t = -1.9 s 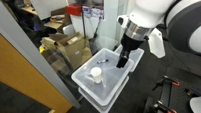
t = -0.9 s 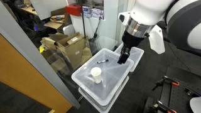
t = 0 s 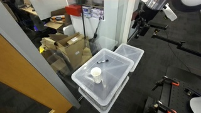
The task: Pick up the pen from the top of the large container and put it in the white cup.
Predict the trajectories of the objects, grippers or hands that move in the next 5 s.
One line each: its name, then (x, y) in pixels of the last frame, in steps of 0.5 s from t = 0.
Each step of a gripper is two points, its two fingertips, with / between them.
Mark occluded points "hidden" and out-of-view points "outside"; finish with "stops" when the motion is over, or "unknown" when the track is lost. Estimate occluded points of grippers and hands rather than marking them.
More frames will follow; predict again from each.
gripper: (133, 28)/(135, 37) (134, 28)/(138, 37) (128, 32)/(131, 41) (123, 36)/(126, 45) (122, 40)/(125, 48) (121, 40)/(124, 48) (120, 43)/(123, 50) (116, 45)/(119, 52) (113, 47)/(116, 53) (111, 49)/(113, 55) (108, 51)/(110, 58)

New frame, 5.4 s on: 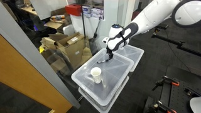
black and white marker pen: (103, 62) (103, 62) (103, 62) (103, 62) (103, 62) (103, 61) (102, 54) (101, 50) (100, 50) (100, 52) (100, 53)
gripper: (107, 53)/(109, 59) (106, 55)/(108, 61) (105, 57)/(107, 63) (104, 59)/(106, 63) (105, 61)/(106, 63) (105, 60)/(106, 61) (104, 54)/(104, 55) (103, 50)/(103, 51) (102, 50)/(103, 51) (101, 52)/(102, 53) (102, 53)/(103, 54)

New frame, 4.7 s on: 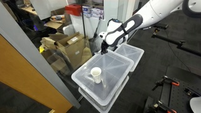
black and white marker pen: (100, 53) (99, 54) (95, 58) (92, 61) (91, 63) (91, 63) (92, 65) (93, 67) (95, 69) (96, 71) (96, 71)
gripper: (102, 53)/(102, 54) (101, 54)/(102, 55) (98, 58)/(99, 59) (96, 60)/(96, 62) (94, 62)/(95, 64) (94, 63)/(95, 64) (94, 64)/(95, 65) (96, 66)/(97, 67) (97, 68)/(99, 70) stops

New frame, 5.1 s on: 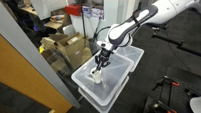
black and white marker pen: (96, 71) (95, 70) (95, 70) (95, 69) (95, 71) (96, 74) (96, 77) stops
gripper: (97, 69)/(99, 70) (96, 69)/(98, 70) (95, 69)/(97, 70) (95, 70)/(97, 71) (95, 70)/(97, 71) (94, 70)/(96, 71) (91, 68)/(98, 71) (89, 66)/(99, 70) (88, 64)/(97, 68) (87, 60)/(96, 65) (90, 60)/(97, 66)

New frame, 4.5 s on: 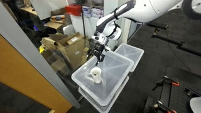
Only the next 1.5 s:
gripper: (88, 60)/(96, 65) (90, 60)/(97, 66) (92, 59)/(98, 65) (92, 57)/(98, 64)

